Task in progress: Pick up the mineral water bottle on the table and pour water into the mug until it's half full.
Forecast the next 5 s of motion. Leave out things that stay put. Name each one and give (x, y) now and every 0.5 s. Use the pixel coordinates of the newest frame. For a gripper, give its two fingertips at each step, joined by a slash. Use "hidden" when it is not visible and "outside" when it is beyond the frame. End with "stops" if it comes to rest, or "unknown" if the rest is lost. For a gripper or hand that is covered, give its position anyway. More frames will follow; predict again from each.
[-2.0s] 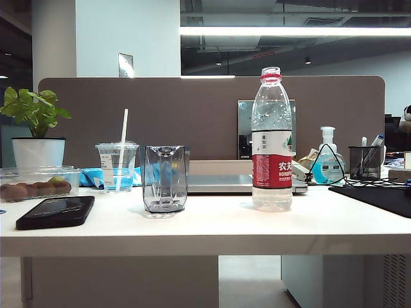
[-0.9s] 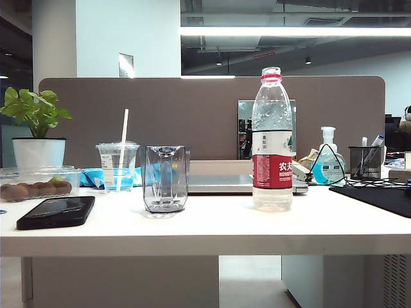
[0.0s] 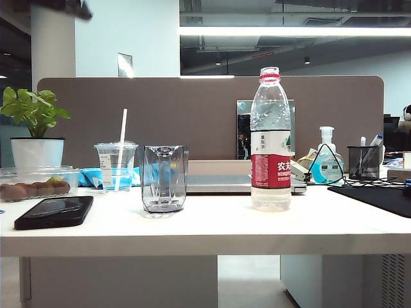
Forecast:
clear water bottle with red label: (272, 141) (272, 141) (271, 141) (269, 140) (266, 140) (262, 121) (250, 115) (245, 130) (241, 133) (241, 131) (232, 128)
robot's left gripper: (87, 17)/(87, 17) (97, 30)/(97, 30) (87, 25)/(87, 25) (79, 16)/(79, 16) (75, 20)/(75, 20) (74, 21)/(74, 21) (67, 28)/(67, 28) (54, 37)/(54, 37) stops
robot's right gripper: outside (289, 108)/(330, 111) (262, 140)/(302, 142) (246, 155)/(284, 156) (249, 161)/(273, 160) (252, 137)/(270, 127) (253, 137)/(262, 119) (251, 151)/(253, 131) (256, 152)/(254, 131) (256, 144)/(253, 123) (249, 142)/(243, 121)

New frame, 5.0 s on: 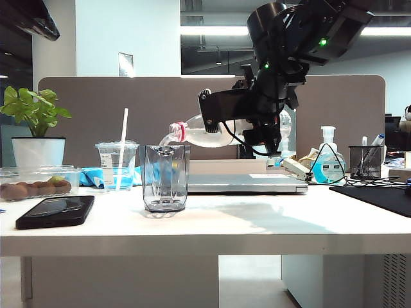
clear water bottle with red label: (232, 128) (235, 126) (233, 125) (225, 121) (225, 118) (233, 109) (256, 119) (268, 135) (266, 141) stops
robot's left gripper: (54, 35)/(54, 35) (54, 35)/(54, 35) (51, 39)/(51, 39) (51, 39)/(51, 39) (51, 39)/(51, 39) (51, 38)/(51, 38) (51, 38)/(51, 38) (55, 33)/(55, 33) (54, 16)/(54, 16) outside outside
robot's right gripper: (249, 142)/(243, 121) (253, 139)/(244, 118) (252, 136)/(242, 115) (244, 132)/(235, 110) (242, 134)/(240, 111) (217, 145)/(235, 133) (249, 140)/(272, 139) (248, 160)/(274, 159) (248, 156)/(286, 156) (272, 118)/(315, 119) (338, 76)/(339, 76)

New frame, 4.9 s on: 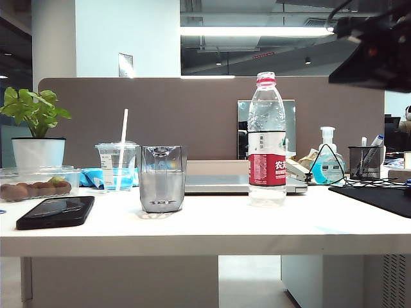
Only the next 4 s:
robot's right gripper: (335, 81)/(336, 82) (355, 77)/(356, 77) outside outside outside stops

